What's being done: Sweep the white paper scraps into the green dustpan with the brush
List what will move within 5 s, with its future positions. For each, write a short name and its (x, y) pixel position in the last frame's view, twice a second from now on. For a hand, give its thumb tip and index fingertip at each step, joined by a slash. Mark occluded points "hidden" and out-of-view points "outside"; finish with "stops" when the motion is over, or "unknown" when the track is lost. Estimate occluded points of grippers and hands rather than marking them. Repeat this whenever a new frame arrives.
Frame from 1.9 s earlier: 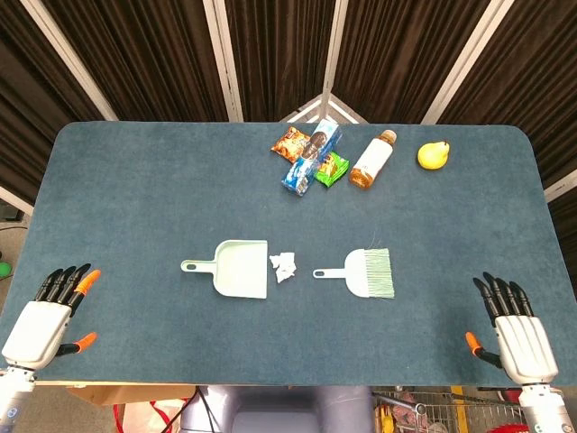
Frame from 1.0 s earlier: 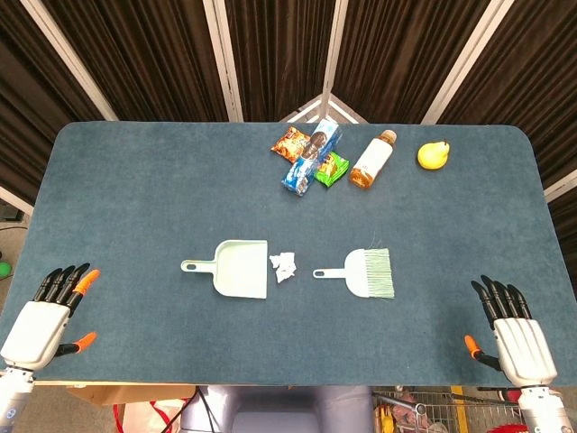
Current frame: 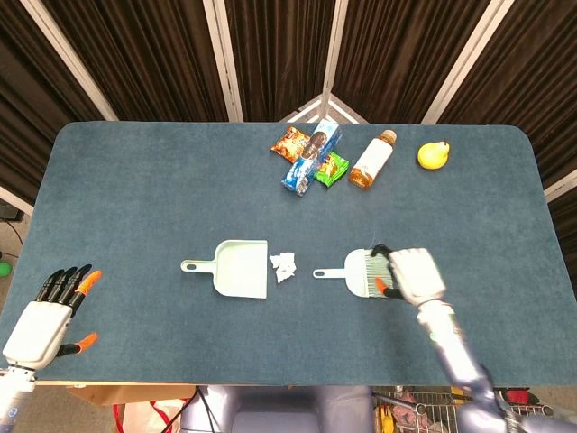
small green brush: (363, 273) (363, 273) (363, 273) (363, 273) (362, 280) (342, 272) (340, 262) (344, 257) stops
left robot hand: (96, 336)/(100, 272) (94, 334)/(98, 271) (91, 334)/(94, 270) (93, 334)/(96, 270) (94, 333)/(98, 270) (96, 334)/(103, 270) (113, 310)/(126, 248) (153, 293)/(166, 245) (182, 282)/(193, 243) (188, 282)/(199, 244) (191, 279)/(202, 248)
right robot hand: (377, 280)/(372, 253) (332, 284)/(328, 261) (334, 282)/(331, 262) (336, 283)/(334, 265) (334, 285)/(335, 270) (321, 275)/(323, 259) (329, 261)/(333, 244) (336, 257)/(339, 240) (341, 254)/(343, 238) stops

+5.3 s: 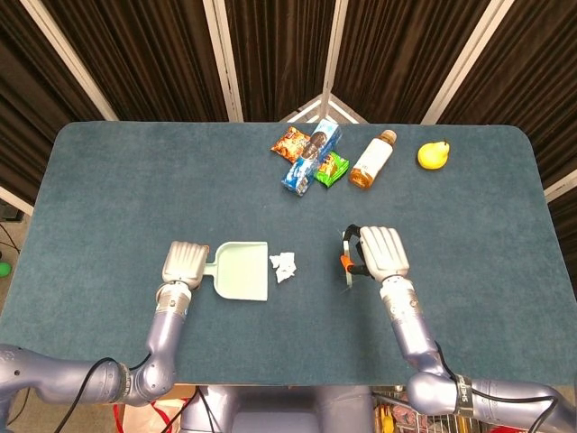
green dustpan: (235, 271) (244, 273) (252, 277) (259, 278) (263, 279) (264, 280) (266, 282) (268, 283) (271, 283) stops
small green brush: (347, 258) (345, 258) (325, 268) (294, 278) (302, 272) (334, 259) (325, 275) (286, 289) (296, 277) (325, 255) (373, 242)
white paper scraps: (283, 266) (284, 266) (289, 266) (274, 268) (261, 275) (261, 283) (264, 285) (267, 285) (270, 286) stops
left robot hand: (196, 278)/(206, 251) (206, 281)/(217, 253) (215, 284)/(225, 256) (223, 284)/(233, 257) (227, 284)/(237, 257) (227, 284)/(237, 257) (229, 287)/(238, 260) (231, 289)/(241, 260) (234, 291)/(244, 253) (229, 289)/(239, 238) (201, 282)/(210, 224)
right robot hand: (343, 257)/(345, 241) (341, 257)/(343, 242) (321, 267)/(323, 250) (288, 278)/(289, 261) (296, 274)/(297, 257) (330, 259)/(332, 243) (316, 279)/(317, 262) (288, 285)/(288, 271) (293, 272)/(295, 254) (326, 253)/(328, 236) (384, 236)/(387, 227)

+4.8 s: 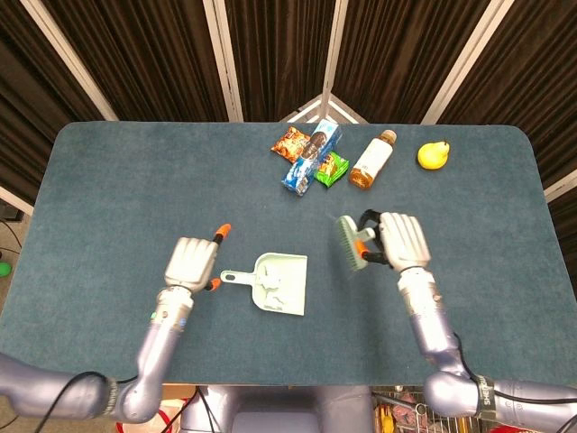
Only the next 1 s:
small green brush: (352, 241) (403, 244) (404, 246)
left robot hand: (217, 281)/(228, 226) (178, 283)/(182, 221) (158, 293)/(160, 231)
right robot hand: (358, 242)/(360, 228) (424, 226)/(428, 226) (435, 236)/(440, 232)

